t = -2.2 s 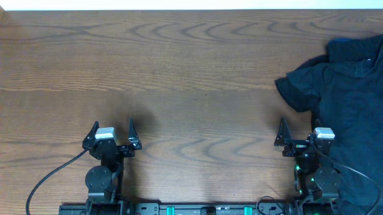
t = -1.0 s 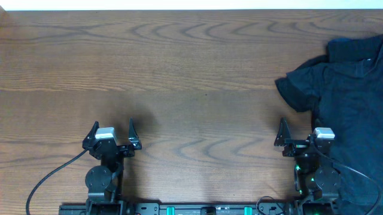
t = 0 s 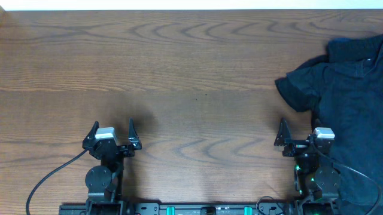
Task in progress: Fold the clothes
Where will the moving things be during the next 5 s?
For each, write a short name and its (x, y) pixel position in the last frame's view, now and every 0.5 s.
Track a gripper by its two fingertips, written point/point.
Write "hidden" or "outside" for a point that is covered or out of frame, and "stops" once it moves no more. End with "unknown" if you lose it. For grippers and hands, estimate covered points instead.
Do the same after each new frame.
robot's right gripper: (284, 118)/(316, 120) (284, 118)/(316, 119) (284, 118)/(316, 119) (300, 107)/(336, 110) (309, 69)/(347, 78) (305, 72)/(327, 78) (298, 76)/(310, 81) (292, 76)/(304, 81) (299, 71)/(312, 77) (326, 67)/(336, 76) (330, 62)/(339, 73)

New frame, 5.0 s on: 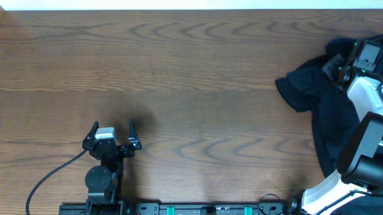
dark teal T-shirt: (348, 122) (348, 122) (348, 122) (348, 121) (346, 117) (312, 104) (279, 91) (272, 91) (272, 92) (272, 94) (272, 96)
robot's left gripper: (98, 123)/(130, 120) (98, 123)/(130, 120) (98, 123)/(130, 120) (98, 123)/(130, 120) (98, 123)/(130, 120) (98, 123)/(130, 120) (98, 123)/(130, 120) (104, 121)/(136, 120) (126, 109)/(156, 118) (153, 63)/(179, 73) (167, 65)/(189, 74)
robot's right gripper: (330, 62)/(339, 73) (331, 61)/(339, 71) (331, 62)/(335, 67) (336, 60)/(336, 60) (323, 45)/(323, 45) (253, 34)/(253, 34) (184, 64)/(184, 64) (181, 65)/(181, 65) (203, 52)/(203, 52) (216, 52)/(216, 52) (241, 57)/(241, 57)

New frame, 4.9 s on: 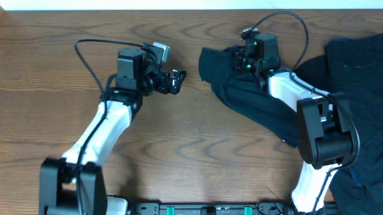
dark teal T-shirt: (272, 96) (274, 96) (276, 96) (275, 96) (275, 96) (275, 96) (275, 96) (272, 95) (259, 94) (236, 99) (236, 99)
robot's left gripper: (162, 64)/(185, 73) (175, 66)/(193, 75) (190, 63)/(207, 73) (192, 62)/(212, 72) (195, 60)/(215, 70) (206, 65)/(221, 73) (212, 69)/(212, 69) (200, 70)/(201, 70) (168, 97)/(169, 97) (145, 115)/(146, 115) (150, 99)/(151, 99)
robot's right gripper: (235, 54)/(235, 54) (251, 59)/(251, 59) (252, 67)/(252, 67) (248, 68)/(248, 68) (249, 69)/(249, 69) (250, 68)/(250, 69) (250, 69)/(250, 69) (249, 68)/(249, 68) (231, 69)/(243, 69) (229, 79)/(240, 79) (233, 90)/(245, 90)

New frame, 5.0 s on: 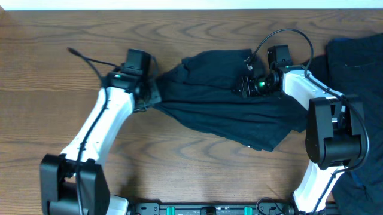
dark teal T-shirt: (236, 99) (236, 100) (236, 100) (234, 100) (234, 100) (234, 100) (234, 100) (234, 100) (230, 100) (224, 101) (219, 103)
robot's left gripper: (148, 99)/(149, 99) (178, 116)/(178, 116) (165, 104)/(185, 104) (156, 106)/(174, 98) (160, 106)/(174, 96) (161, 108)/(171, 100) (157, 107)/(167, 99) (161, 106)/(162, 105) (149, 112)/(149, 112) (129, 123)/(129, 123) (121, 130)/(122, 130)

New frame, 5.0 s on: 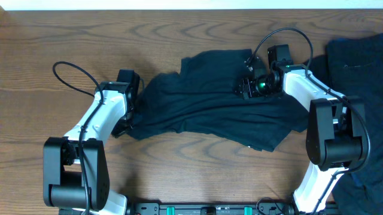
dark teal T-shirt: (218, 103) (218, 103) (218, 103) (218, 103) (216, 102) (215, 102) (214, 103) (211, 102) (203, 100) (194, 100) (185, 100)
robot's left gripper: (121, 131)/(121, 130) (109, 140)/(127, 132) (134, 123)/(135, 123) (138, 126)/(138, 126) (134, 102)/(135, 101) (132, 97)/(134, 96) (146, 76)/(147, 76) (156, 85)/(157, 85) (133, 91)/(133, 91) (106, 95)/(107, 95) (93, 73)/(94, 71)
robot's right gripper: (235, 91)/(248, 90) (235, 91)/(248, 90) (235, 91)/(248, 90) (235, 91)/(248, 90) (235, 91)/(249, 89) (237, 89)/(250, 87) (252, 56)/(275, 55) (260, 62)/(287, 62) stops

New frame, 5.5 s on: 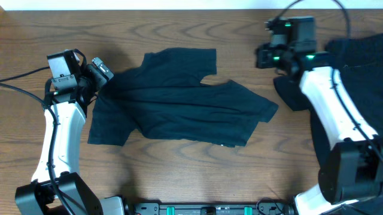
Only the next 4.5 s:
robot's right gripper: (251, 51)/(251, 51) (210, 45)/(210, 45) (204, 57)/(204, 57) (200, 65)/(200, 65) (189, 51)/(189, 51) (179, 35)/(179, 35) (200, 27)/(202, 26) (274, 51)/(274, 51) (281, 84)/(281, 84) (291, 90)/(291, 90)

